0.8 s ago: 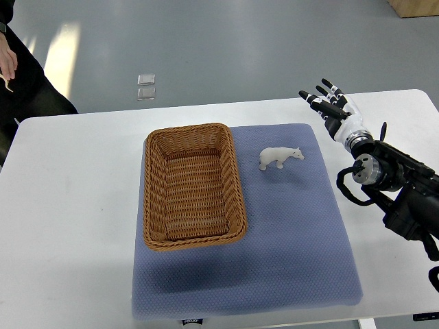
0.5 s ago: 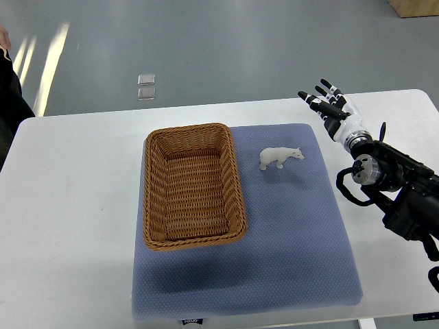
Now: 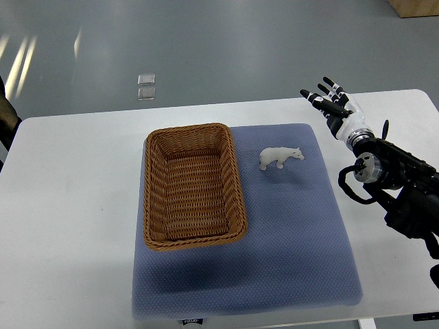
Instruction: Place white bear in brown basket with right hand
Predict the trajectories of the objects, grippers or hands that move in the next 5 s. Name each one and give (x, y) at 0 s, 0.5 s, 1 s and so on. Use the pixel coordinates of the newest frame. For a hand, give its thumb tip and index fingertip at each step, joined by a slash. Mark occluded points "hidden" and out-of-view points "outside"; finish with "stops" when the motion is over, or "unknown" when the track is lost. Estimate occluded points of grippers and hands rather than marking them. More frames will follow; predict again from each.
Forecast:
white toy bear: (280, 158) (280, 158) (280, 158) (280, 158) (280, 158) (280, 158) (279, 157) (276, 153) (257, 135) (209, 120) (205, 146)
white and black robot hand: (302, 92)/(324, 78) (292, 112)/(298, 88) (283, 133)/(271, 98) (276, 150)/(251, 108) (280, 155)/(255, 122) (283, 161)/(258, 136) (285, 162)/(263, 145) (284, 156)/(266, 143) (265, 138)/(246, 124) (222, 124)/(197, 109) (214, 145)/(178, 123)

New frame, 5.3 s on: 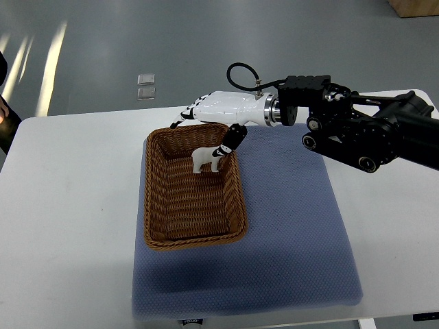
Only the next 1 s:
white and black robot hand: (214, 154)/(171, 127) (238, 121)/(221, 81) (282, 98)/(294, 68)
bystander's hand: (8, 115)/(2, 122) (15, 122)/(6, 129) (18, 123)/(10, 129)

